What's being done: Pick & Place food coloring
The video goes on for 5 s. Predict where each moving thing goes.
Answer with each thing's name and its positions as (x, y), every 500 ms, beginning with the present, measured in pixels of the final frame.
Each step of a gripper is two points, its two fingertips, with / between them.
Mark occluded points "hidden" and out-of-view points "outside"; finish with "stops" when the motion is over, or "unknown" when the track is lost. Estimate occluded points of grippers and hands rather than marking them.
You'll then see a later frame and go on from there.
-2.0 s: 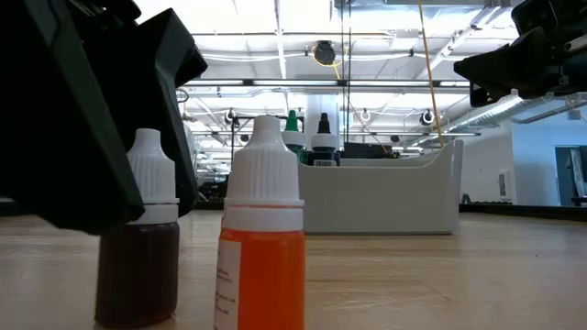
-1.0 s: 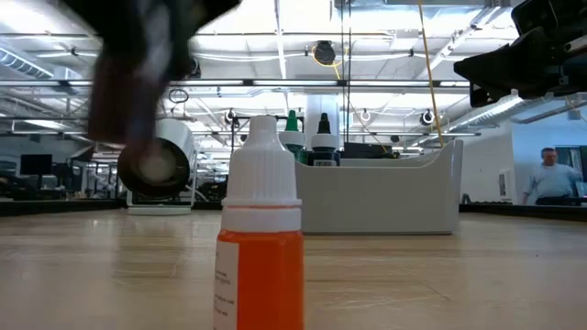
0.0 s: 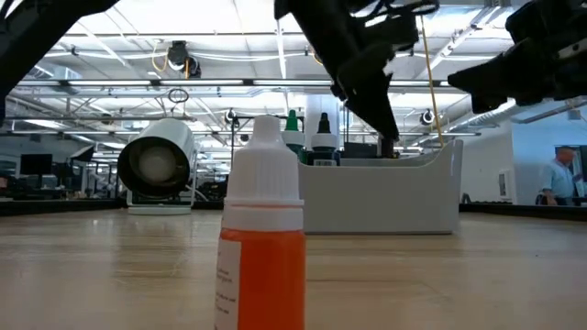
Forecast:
dark brown food coloring bottle: (386, 143) (389, 145) hidden hidden (419, 142) (419, 152) hidden hidden hidden hidden hidden
robot's left gripper: (396, 134)/(398, 135) (399, 135)/(401, 136) (401, 155)/(403, 157) (398, 161)/(399, 164) (434, 135)/(436, 136) (426, 150)/(428, 152) (427, 171)/(428, 173) (423, 182)/(425, 186) (425, 125)/(428, 132) outside (277, 65)/(230, 54)
robot's right gripper: (447, 84)/(447, 84) (446, 70)/(446, 70) (446, 75)/(446, 75) (446, 76)/(446, 76) (445, 78)/(445, 78) (445, 77)/(445, 77) (444, 77)/(444, 77) (444, 77)/(444, 77) (445, 78)/(445, 78) (445, 82)/(445, 82) (451, 84)/(451, 84)

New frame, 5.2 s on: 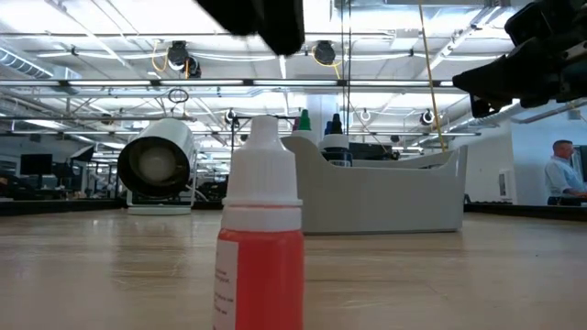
robot's left gripper: (299, 61)/(259, 48) (302, 138)/(263, 136) (308, 137)/(231, 121) (302, 184)/(218, 191) (280, 228)/(201, 250) (293, 226)/(210, 249) (279, 229)/(212, 248) (299, 224)/(256, 237) (297, 224)/(254, 236) (273, 226)/(253, 231) (366, 38)/(357, 25)

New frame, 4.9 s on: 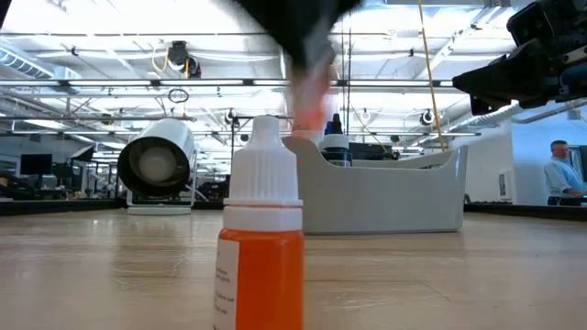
light orange food coloring bottle: (311, 82) (376, 55) (398, 77) (391, 131) (383, 165) hidden hidden hidden hidden hidden hidden
robot's left gripper: (327, 99)/(309, 91) outside (396, 95)/(396, 95) (404, 134)/(403, 134) (385, 171)/(383, 173) (389, 181)/(388, 183) (391, 185)/(389, 188) (391, 187)/(389, 189) (395, 147)/(393, 149) outside outside

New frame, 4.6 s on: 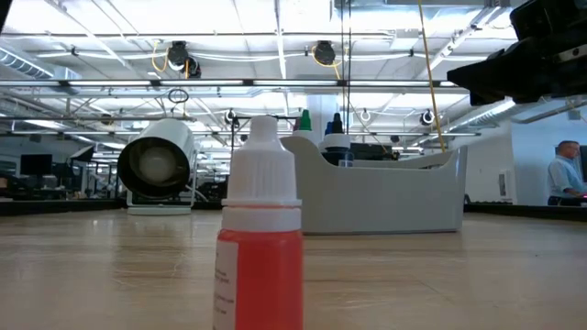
robot's left gripper: outside outside outside outside (105, 26)/(105, 26) (110, 36)/(108, 35) (109, 39)/(108, 38) (110, 54)/(106, 50) (110, 58)/(105, 53) stops
robot's right gripper: (446, 81)/(446, 81) (459, 84)/(459, 84) (471, 80)/(471, 80) (472, 87)/(472, 87) (472, 91)/(472, 91) (444, 43)/(443, 43) outside outside outside (209, 91)/(199, 110) (208, 119)/(201, 134)

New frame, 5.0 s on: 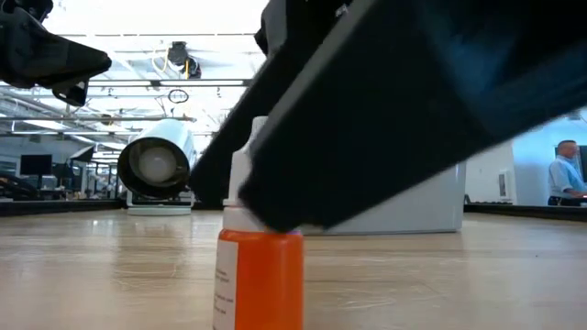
red-orange food coloring bottle: (262, 238) hidden hidden hidden (400, 17) (420, 0) (460, 1) (435, 52) (410, 103) (423, 132) (430, 151)
robot's left gripper: (110, 59)/(105, 55) (110, 59)/(105, 55) (110, 60)/(105, 56) (110, 62)/(105, 58) (110, 64)/(105, 60) (110, 64)/(105, 60) (117, 67)/(114, 64) (122, 69)/(119, 67) stops
robot's right gripper: (208, 119)/(201, 134) (207, 134)/(204, 141) outside outside (383, 0)/(379, 6) outside outside (441, 49)/(438, 51) (399, 93)/(397, 95) (407, 116)/(404, 117) (410, 139)/(406, 140)

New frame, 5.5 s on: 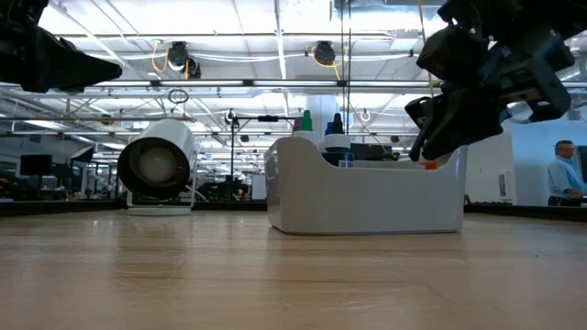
red-orange food coloring bottle: (430, 159) (412, 154) (407, 164) hidden hidden hidden hidden hidden hidden hidden hidden
white plastic caddy: (364, 190) (364, 190) (364, 190) (365, 190) (368, 190) (375, 191) (382, 191) (390, 191) (400, 191) stops
robot's right gripper: (411, 149)/(407, 149) (395, 158)/(392, 159) (390, 151)/(388, 152) (396, 161)/(395, 162) (394, 163)/(393, 163) (401, 163)/(399, 164) (404, 167)/(400, 168) (406, 167)/(402, 168) (417, 168)/(410, 170) (416, 168)/(408, 170) (413, 139)/(406, 142)

